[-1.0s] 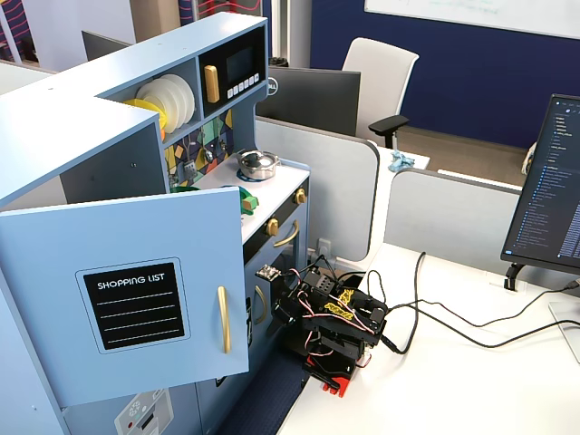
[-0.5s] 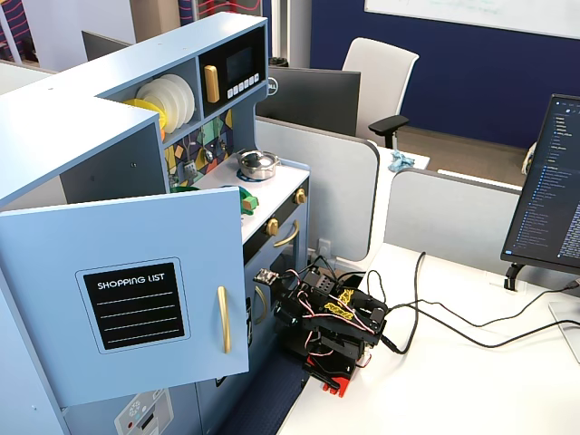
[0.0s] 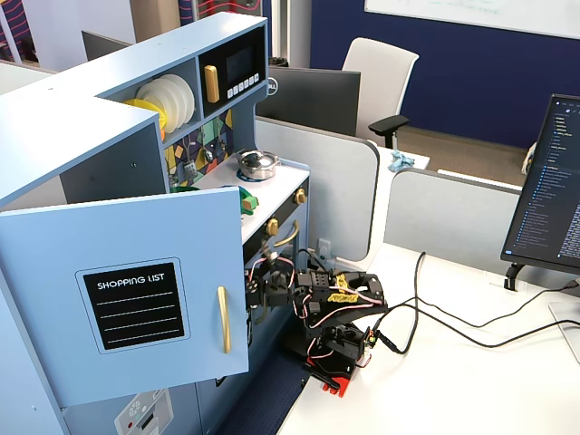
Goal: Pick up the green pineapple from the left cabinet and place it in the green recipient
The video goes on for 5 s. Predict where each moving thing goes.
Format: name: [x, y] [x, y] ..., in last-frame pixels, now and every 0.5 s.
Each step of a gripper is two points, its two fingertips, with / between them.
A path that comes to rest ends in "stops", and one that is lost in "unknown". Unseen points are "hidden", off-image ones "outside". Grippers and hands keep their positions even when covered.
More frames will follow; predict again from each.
green toy pineapple: hidden hidden hidden hidden hidden hidden hidden hidden hidden [226, 195] [189, 179]
black robot gripper: [219, 311]/[220, 305] [209, 295]/[209, 282] [188, 302]/[187, 284] [169, 305]/[167, 287] [153, 307]/[151, 289] [143, 303]/[142, 289] [141, 298]/[141, 288] [149, 294]/[149, 284] [209, 257]/[213, 247] [217, 203]/[223, 194] [182, 190]/[190, 181]

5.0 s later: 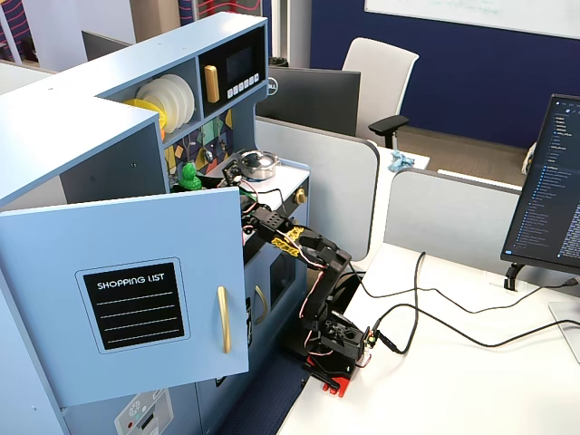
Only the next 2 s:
black robot gripper: [182, 190]/[190, 181] [178, 193]/[187, 183] [175, 192]/[186, 179] [206, 222]/[213, 210] [242, 297]/[245, 292]

